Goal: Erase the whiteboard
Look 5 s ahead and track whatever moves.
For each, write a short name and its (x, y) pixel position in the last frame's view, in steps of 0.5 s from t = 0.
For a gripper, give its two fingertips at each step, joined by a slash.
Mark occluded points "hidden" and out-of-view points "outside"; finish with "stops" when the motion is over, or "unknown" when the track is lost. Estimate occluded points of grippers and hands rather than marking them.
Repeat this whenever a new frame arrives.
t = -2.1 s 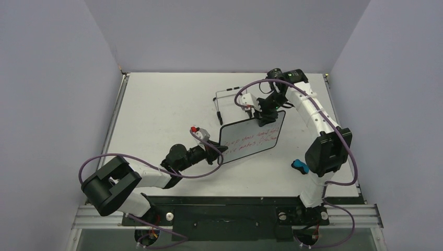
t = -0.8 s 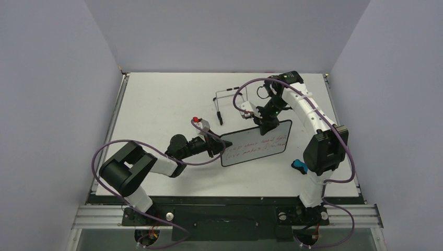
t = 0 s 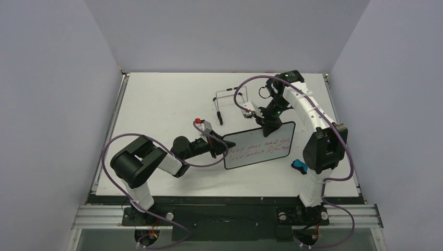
whiteboard with red writing: (258, 145) (248, 137) (237, 131) (234, 132) (233, 133) (233, 133) stops
blue eraser: (300, 166) (300, 166) (300, 166) (300, 166) (302, 166) (305, 164) (306, 163) (298, 155) (288, 145) (286, 146) (278, 149)
robot's left gripper: (236, 144)/(236, 144) (228, 138)/(228, 138) (216, 132)/(216, 132) (215, 134)/(215, 134) (214, 135)/(214, 135) stops
robot's right gripper: (263, 136)/(263, 136) (265, 122)/(264, 106) (301, 160)/(303, 147) (299, 166)/(305, 153) (298, 169)/(304, 158) (300, 163)/(307, 152) (302, 172)/(307, 162) (296, 149)/(296, 148) (285, 145)/(291, 140) (284, 147)/(291, 143) (275, 152)/(279, 147)

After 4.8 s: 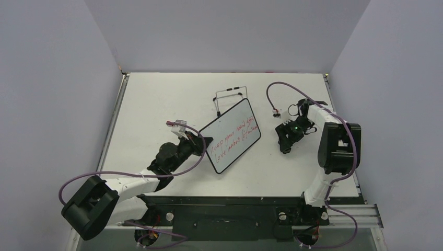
blue eraser: (284, 147) (271, 152) (270, 151) (270, 151) (271, 151) (270, 147) (257, 145) (238, 152) (239, 153) (242, 150) (237, 151)
robot's right gripper: (280, 151)/(286, 146) (267, 156)/(271, 150) (265, 152)/(275, 146) (266, 149)/(273, 146) (268, 151)/(274, 149) (270, 152)/(271, 152) (260, 147)/(260, 145) (242, 158)/(242, 155) (242, 155)/(242, 152) (245, 154)/(245, 152) (239, 153)/(239, 150)

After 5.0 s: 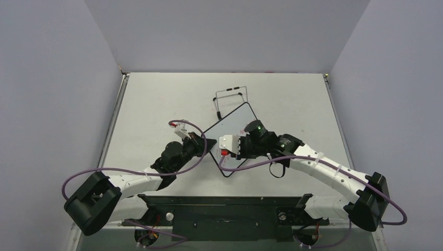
blue eraser: (236, 151) (222, 155) (222, 152) (225, 151) (226, 156) (223, 158) (223, 158) (226, 158) (226, 155) (226, 163) (229, 161)
robot's right gripper: (238, 152)/(238, 150) (226, 156)/(226, 154) (224, 155)/(224, 152) (226, 156)/(227, 154) (228, 158)/(228, 156) (225, 153)/(225, 150) (230, 158)/(230, 155) (227, 160)/(227, 157) (230, 160)/(230, 158) (231, 168)/(230, 166) (232, 166)/(232, 163)

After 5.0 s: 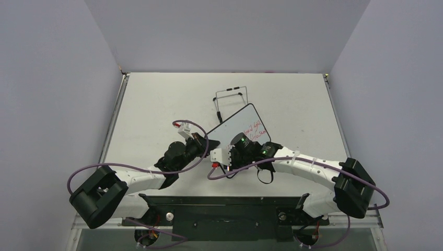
blue eraser: (229, 161) (234, 154) (234, 154) (237, 149) (238, 146) (236, 147) (238, 148) (234, 153) (235, 151) (238, 151) (234, 148)
robot's right gripper: (233, 165)/(233, 162) (235, 163)/(235, 160) (232, 151)/(232, 148) (234, 157)/(234, 154) (234, 154)/(234, 151) (232, 149)/(233, 146) (236, 153)/(237, 150) (231, 158)/(231, 156) (237, 152)/(238, 149) (238, 158)/(238, 156) (234, 152)/(235, 149)

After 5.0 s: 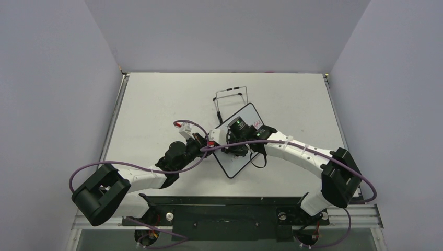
blue eraser: (234, 148) (237, 144) (237, 143) (238, 143) (238, 143) (236, 144) (236, 144) (237, 143) (239, 142) (236, 146) (241, 142)

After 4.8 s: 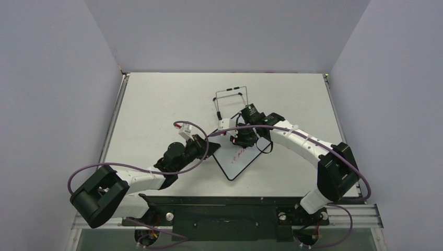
blue eraser: (241, 141) (241, 144) (241, 151) (240, 151) (240, 144) (241, 145) (240, 144) (243, 145) (241, 147) (241, 142) (243, 144)
robot's right gripper: (241, 144)/(241, 142) (239, 154)/(239, 152) (238, 154)/(238, 152) (245, 149)/(245, 147) (243, 152)/(243, 150) (235, 152)/(235, 150) (243, 145)/(243, 143) (242, 152)/(242, 149) (238, 142)/(238, 139) (246, 148)/(246, 145) (238, 148)/(238, 145)

